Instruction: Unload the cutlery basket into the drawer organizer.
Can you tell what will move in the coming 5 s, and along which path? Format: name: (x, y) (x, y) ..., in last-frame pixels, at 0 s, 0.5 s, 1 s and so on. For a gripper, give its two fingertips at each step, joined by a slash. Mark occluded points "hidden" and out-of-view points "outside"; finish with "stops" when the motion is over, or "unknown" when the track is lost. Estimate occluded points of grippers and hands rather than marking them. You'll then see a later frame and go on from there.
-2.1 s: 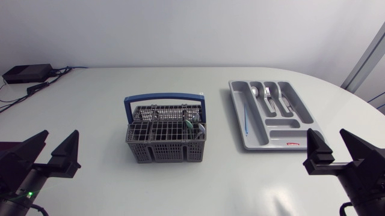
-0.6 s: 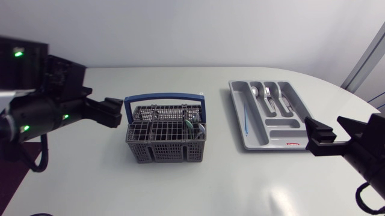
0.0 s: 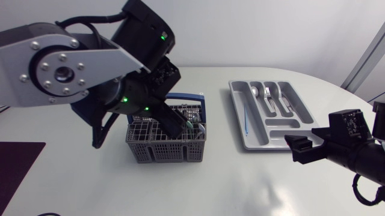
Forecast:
small metal spoon: (196, 128) hidden hidden hidden hidden hidden hidden hidden hidden hidden (213, 104)
robot's left gripper: (154, 102)/(177, 125) (189, 118)/(210, 145) (187, 124)/(203, 145) (191, 131)/(199, 142) (193, 136)/(197, 142) (193, 134)/(194, 135) (194, 133)/(195, 133) (193, 128)/(194, 128) (192, 118)/(192, 119) (184, 105)/(185, 106) (193, 79)/(193, 80)
robot's right gripper: (283, 138)/(312, 132) (281, 140)/(309, 135) (281, 138)/(309, 132) (281, 137)/(309, 131) (280, 139)/(308, 134) (280, 140)/(307, 134) (278, 141)/(305, 135) (278, 141)/(305, 134) (277, 141)/(305, 134) (276, 141)/(303, 134) (275, 142)/(301, 128)

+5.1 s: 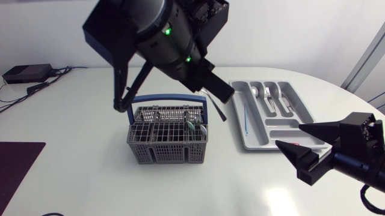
small metal spoon: (213, 104) (245, 123) (249, 116) (250, 116) (250, 116) (252, 123) (254, 130) (268, 135) (290, 129) (294, 130) (291, 138)
robot's left gripper: (196, 84)/(197, 85) (225, 105)/(226, 106) (231, 103)/(231, 103) (232, 103)/(232, 103) (231, 104)/(232, 104) (230, 105)/(231, 106) (217, 94)/(235, 103) (198, 71)/(219, 80) (187, 94)/(203, 110) (184, 103)/(196, 121) (186, 118)/(197, 137)
robot's right gripper: (273, 144)/(298, 128) (256, 144)/(275, 121) (241, 127)/(258, 109) (241, 121)/(250, 111) (243, 120)/(247, 116) (244, 118)/(245, 117) (241, 130)/(242, 129) (265, 140)/(265, 140) (289, 130)/(289, 130) (291, 134)/(291, 134) (289, 141)/(288, 138)

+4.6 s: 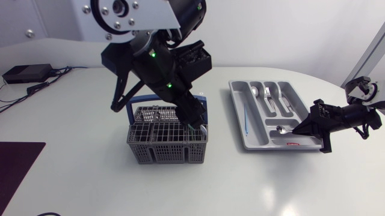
small metal spoon: (294, 131) (290, 139) (289, 142) stops
robot's left gripper: (184, 105)/(196, 124) (187, 118)/(197, 137) (195, 124)/(203, 146) (200, 113)/(195, 136) (204, 123)/(195, 142) (207, 124)/(200, 134) (202, 130)/(200, 133) (202, 130)/(202, 131) (204, 122)/(204, 122) (201, 111)/(201, 111) (229, 106)/(229, 106)
robot's right gripper: (292, 135)/(292, 135) (289, 143)/(288, 136) (299, 141)/(298, 120) (296, 161)/(296, 133) (283, 170)/(285, 140) (280, 174)/(282, 144) (279, 173)/(281, 143) (278, 177)/(280, 147) (278, 177)/(281, 147) (277, 176)/(283, 144) (279, 148)/(295, 120)

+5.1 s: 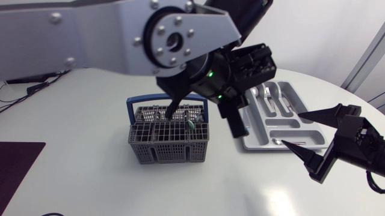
white plastic spoon: hidden (261, 105) (259, 100) (261, 102) (262, 104) (262, 105) (260, 111) (279, 128) (293, 135) (298, 134) (301, 136)
robot's left gripper: (238, 106)/(238, 106) (248, 98)/(248, 98) (244, 95)/(244, 95) (246, 97)/(246, 97) (246, 99)/(246, 99) (247, 101)/(247, 101) (241, 92)/(253, 94) (209, 56)/(226, 66) (196, 111)/(194, 131) (197, 115)/(190, 134) (199, 122)/(192, 137)
robot's right gripper: (279, 142)/(297, 115) (270, 119)/(289, 100) (260, 111)/(273, 99) (253, 107)/(264, 97) (253, 104)/(259, 99) (253, 103)/(255, 101) (251, 108)/(253, 106) (270, 125)/(271, 124) (280, 136)/(280, 134) (285, 135)/(286, 133) (291, 139)/(291, 137)

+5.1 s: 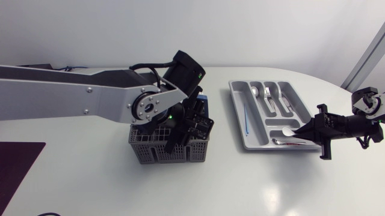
green plastic spoon: hidden hidden hidden hidden hidden hidden hidden (180, 111) (212, 97) (242, 95) (257, 100)
robot's left gripper: (199, 123)/(192, 137) (196, 127)/(190, 139) (193, 124)/(187, 136) (191, 123)/(187, 130) (189, 127)/(189, 128) (189, 125)/(189, 125) (184, 117)/(184, 117) (174, 106)/(174, 106) (200, 89)/(200, 89) (229, 99)/(229, 99) (237, 106)/(237, 106)
robot's right gripper: (292, 138)/(292, 136) (296, 144)/(296, 130) (299, 150)/(299, 130) (298, 154)/(299, 132) (298, 156)/(300, 133) (296, 161)/(298, 137) (296, 163)/(298, 138) (293, 158)/(298, 131) (278, 134)/(294, 106) (260, 121)/(275, 103) (253, 117)/(265, 103)

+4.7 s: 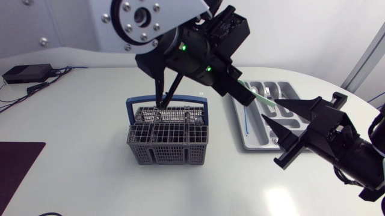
green plastic spoon: (254, 94) (259, 105) (263, 117) (264, 119) (265, 119) (273, 123) (288, 128) (297, 132) (297, 136) (297, 141) (297, 141)
robot's left gripper: (234, 90)/(234, 90) (242, 106)/(242, 106) (245, 110)/(245, 110) (245, 111)/(245, 111) (245, 112)/(245, 112) (224, 84)/(248, 96) (186, 66)/(210, 85) (169, 81)/(189, 104) (156, 99)/(171, 128) (151, 120)/(161, 153) (149, 142)/(156, 175)
robot's right gripper: (260, 116)/(274, 101) (250, 122)/(261, 109) (253, 116)/(260, 108) (254, 116)/(257, 111) (254, 115)/(256, 113) (255, 122)/(257, 120) (286, 130)/(287, 128) (287, 129)/(288, 128) (289, 139)/(289, 137) (291, 146)/(291, 130) (263, 140)/(264, 117)

